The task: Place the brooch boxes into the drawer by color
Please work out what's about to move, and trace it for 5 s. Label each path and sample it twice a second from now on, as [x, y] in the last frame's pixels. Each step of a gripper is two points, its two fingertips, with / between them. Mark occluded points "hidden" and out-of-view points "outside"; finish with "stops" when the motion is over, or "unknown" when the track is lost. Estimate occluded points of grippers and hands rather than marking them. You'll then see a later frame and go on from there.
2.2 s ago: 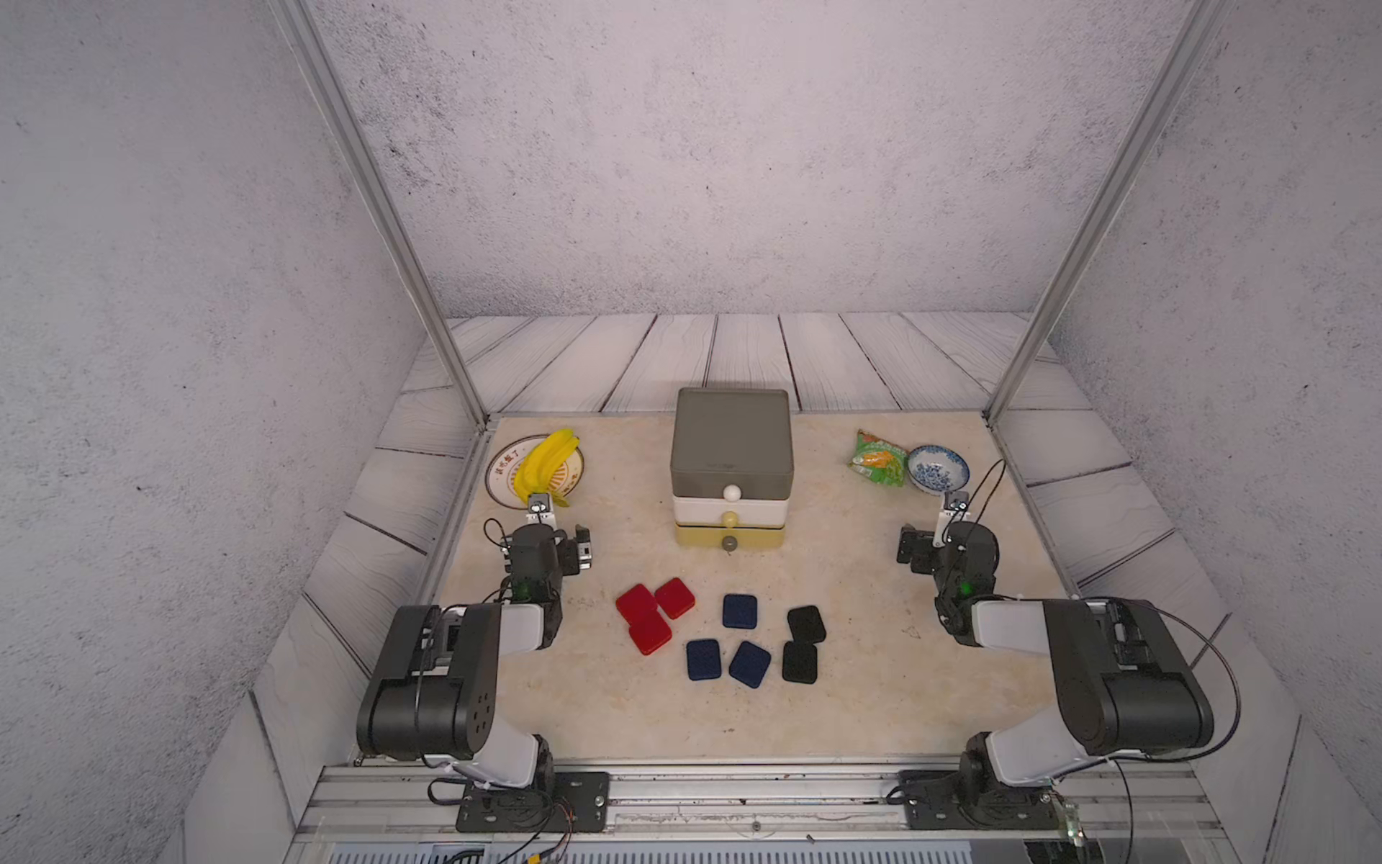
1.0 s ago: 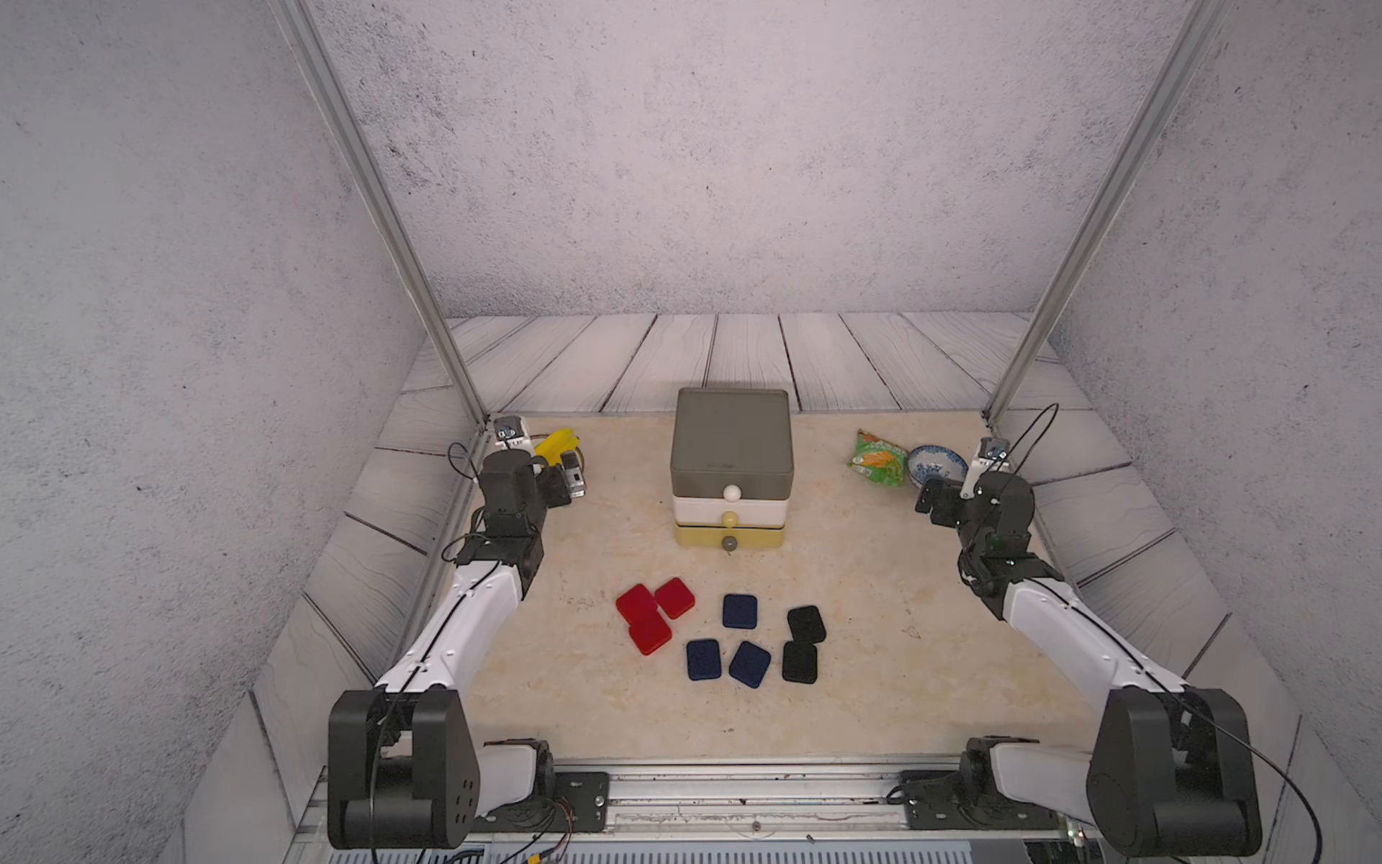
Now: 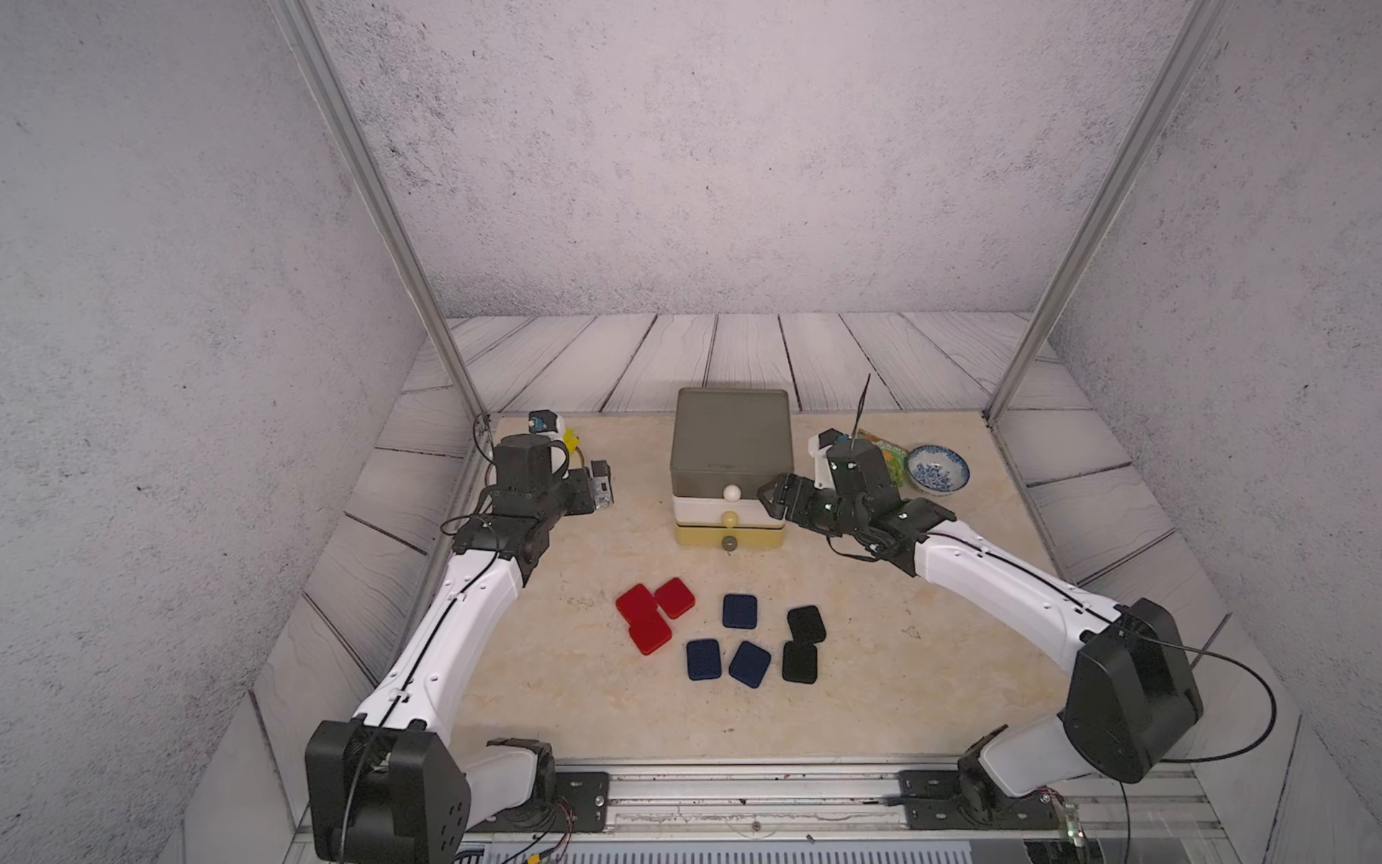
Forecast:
gray drawer with white knob: [732, 456] [732, 456] [732, 456] [732, 456] [732, 461] [731, 483] [730, 509] stops
robot's right gripper: [758, 493]/[792, 505] [723, 487]/[750, 499] [722, 489]/[744, 499] [719, 491]/[733, 498] [718, 495]/[731, 501] [718, 527]/[732, 531] [718, 552]/[732, 556] [711, 561]/[740, 568] [754, 562]/[796, 563] [838, 621]/[890, 617] [792, 621]/[841, 613]

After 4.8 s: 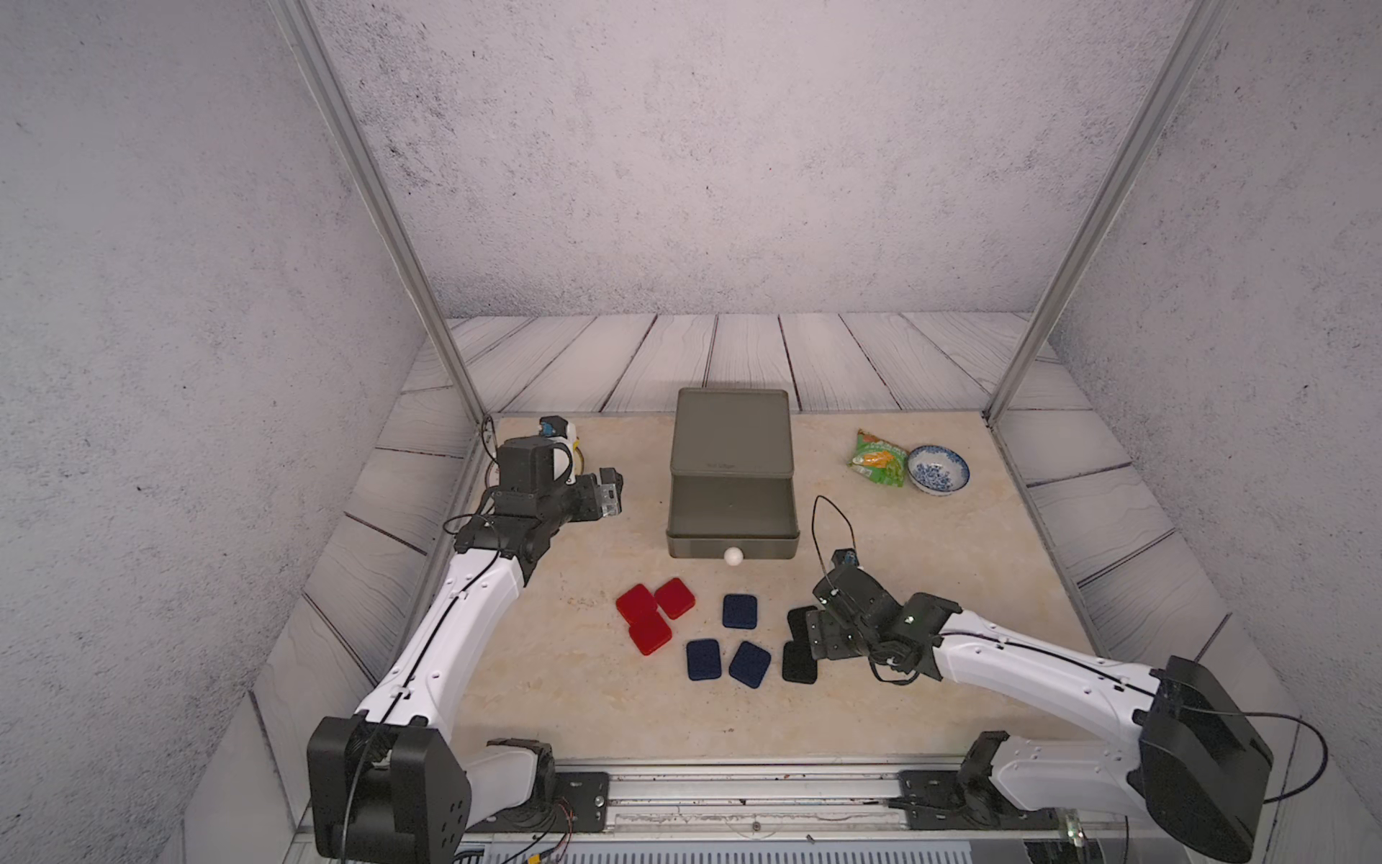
black brooch box: [805, 624] [805, 624] [805, 624] [831, 597] [809, 560] [776, 519] [732, 490] [704, 501] [700, 508] stops
robot's left gripper: [567, 484]/[622, 479] [567, 484]/[621, 479] [567, 484]/[621, 479] [569, 480]/[623, 476] [619, 438]/[666, 441] [682, 469]/[715, 478] [626, 459]/[679, 472] [546, 462]/[607, 460] stops
robot's right gripper: [812, 630]/[863, 623] [784, 626]/[832, 617] [792, 631]/[830, 625] [812, 613]/[843, 608] [830, 555]/[861, 540] [769, 529]/[795, 502] [722, 509]/[746, 484] [693, 515]/[715, 494] [687, 521]/[709, 502] [685, 527]/[712, 502] [688, 512]/[722, 482]

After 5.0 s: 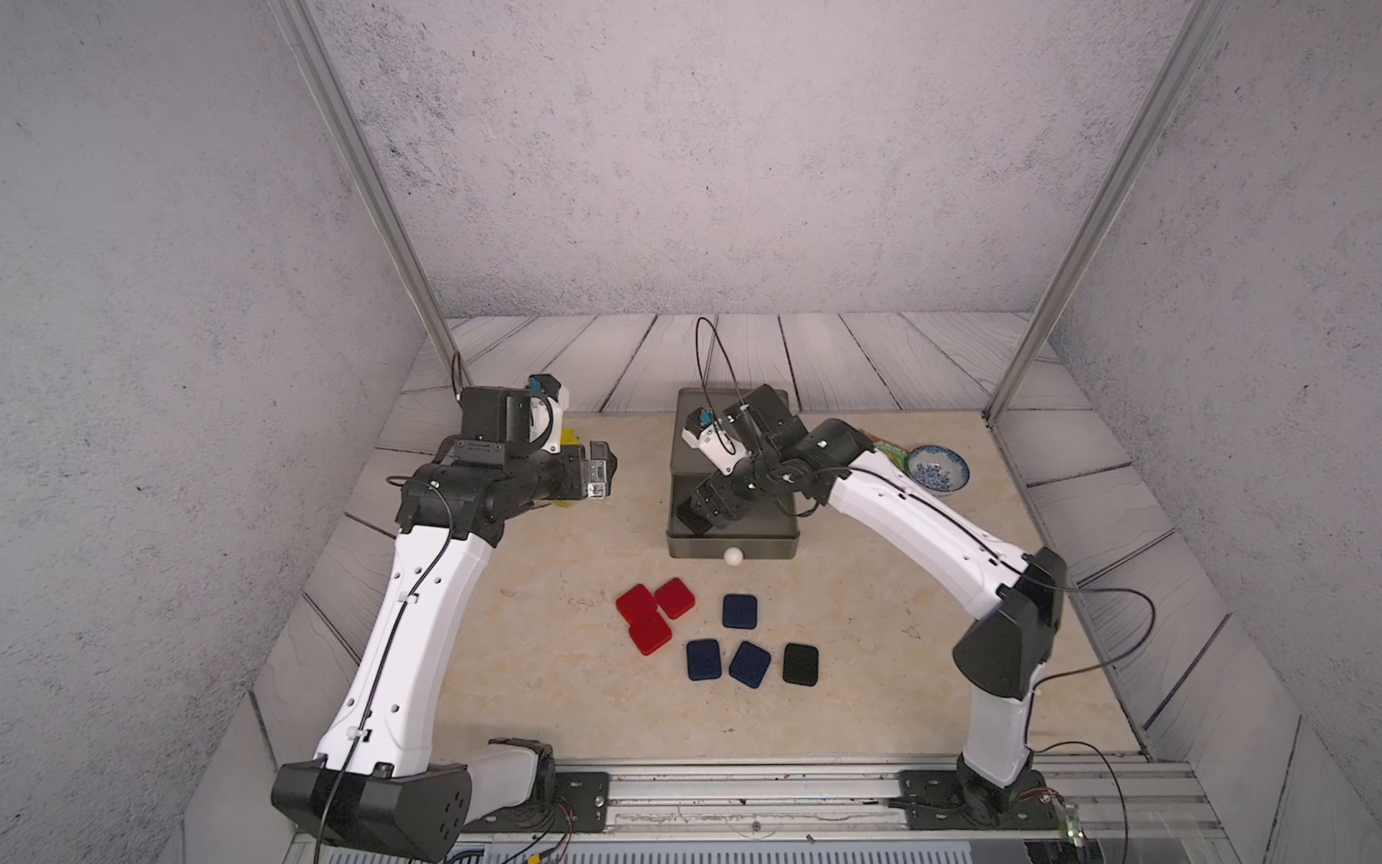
robot's left gripper: [553, 463]/[615, 462] [651, 492]/[708, 519] [745, 594]/[795, 629] [772, 630]/[820, 666] [783, 647]/[829, 683] [783, 652]/[829, 688] [786, 656]/[826, 689] [786, 660]/[817, 686] [804, 625]/[839, 656] [753, 507]/[790, 529] [730, 492]/[764, 509]
robot's right gripper: [692, 510]/[726, 479] [852, 470]/[905, 455] [885, 475]/[941, 469] [897, 482]/[953, 478] stops

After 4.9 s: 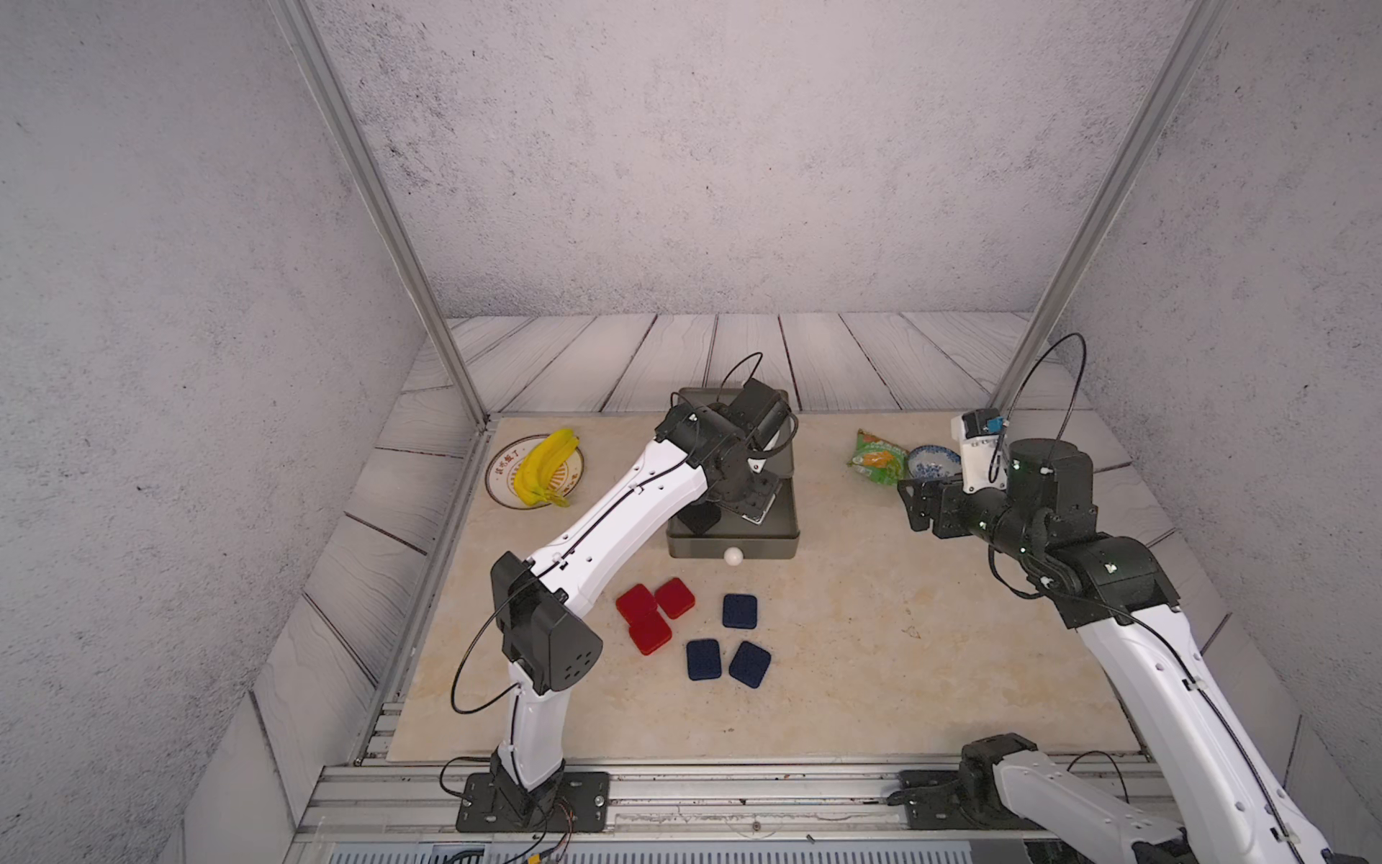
gray drawer with white knob: [732, 516] [732, 516] [732, 516] [732, 516] [732, 516] [732, 516] [732, 511] [732, 487] [732, 461] stops
robot's left gripper: [727, 491]/[762, 508] [733, 502]/[766, 519] [727, 505]/[764, 523] [726, 492]/[769, 513] [678, 468]/[726, 483] [681, 564]/[724, 576] [713, 556]/[753, 564] [728, 532]/[762, 539] [722, 498]/[755, 503] [724, 501]/[759, 508] [711, 499]/[752, 506]
robot's right gripper: [899, 484]/[954, 478] [898, 484]/[953, 479] [897, 484]/[952, 479] [894, 484]/[949, 479] [885, 489]/[936, 484] [876, 487]/[925, 484] [878, 489]/[928, 487] [878, 489]/[928, 486] [875, 497]/[924, 495] stops

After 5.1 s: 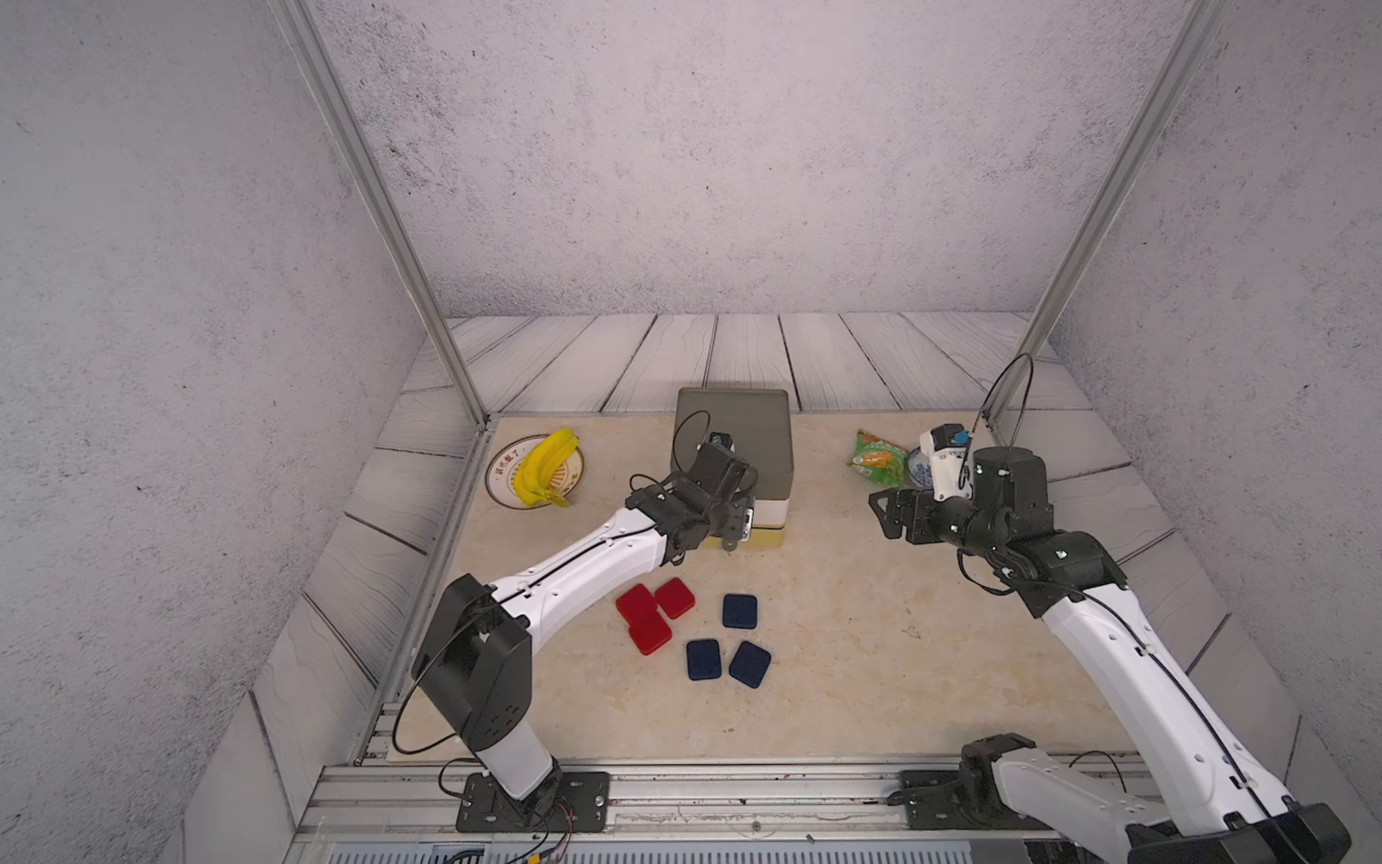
robot's left gripper: [704, 503]/[745, 510] [696, 535]/[730, 540] [711, 531]/[739, 535] [698, 539]/[736, 546] [630, 479]/[676, 480] [596, 492]/[641, 490] [595, 503]/[641, 501] [594, 509]/[639, 508] [593, 516]/[638, 514] stops
robot's right gripper: [870, 499]/[917, 496] [871, 498]/[918, 497] [871, 500]/[919, 499] [851, 532]/[893, 532] [755, 540]/[782, 549] [736, 518]/[750, 530] [724, 510]/[736, 524] [732, 515]/[743, 528] [733, 515]/[742, 528] [726, 507]/[735, 521] [723, 509]/[732, 524]

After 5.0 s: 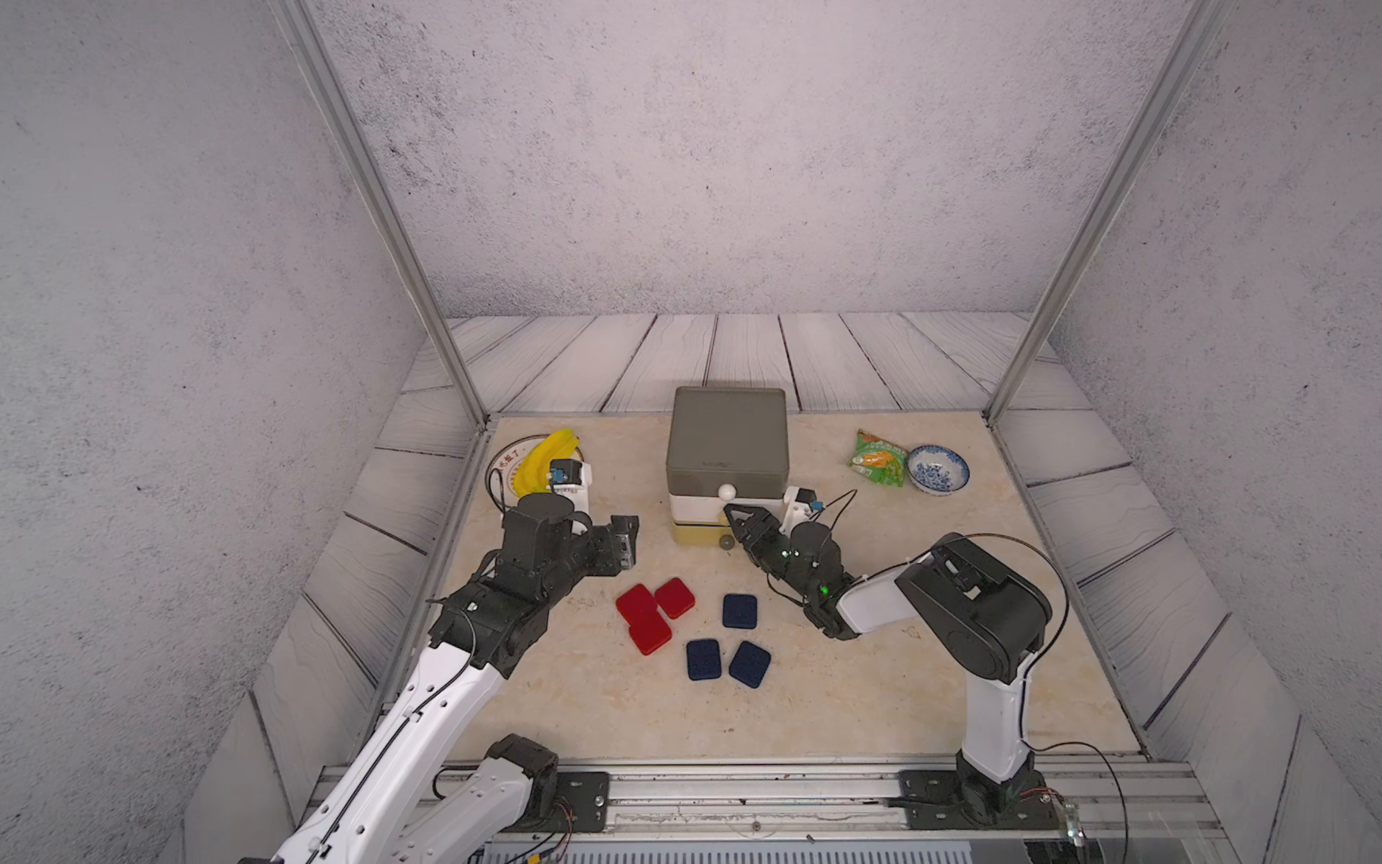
white drawer with yellow knob: [726, 486] [723, 484] [723, 484] [723, 484] [723, 484] [723, 484] [723, 484] [725, 487] [728, 492] [734, 523] [736, 542]
robot's right gripper: [723, 509]/[732, 524] [716, 510]/[725, 524] [738, 539]/[750, 553] [713, 527]/[747, 527] [712, 531]/[738, 528] [709, 521]/[733, 519] [707, 515]/[732, 514] [714, 514]/[730, 514] [719, 524]/[735, 524] [727, 557]/[743, 556] [732, 577]/[748, 576]

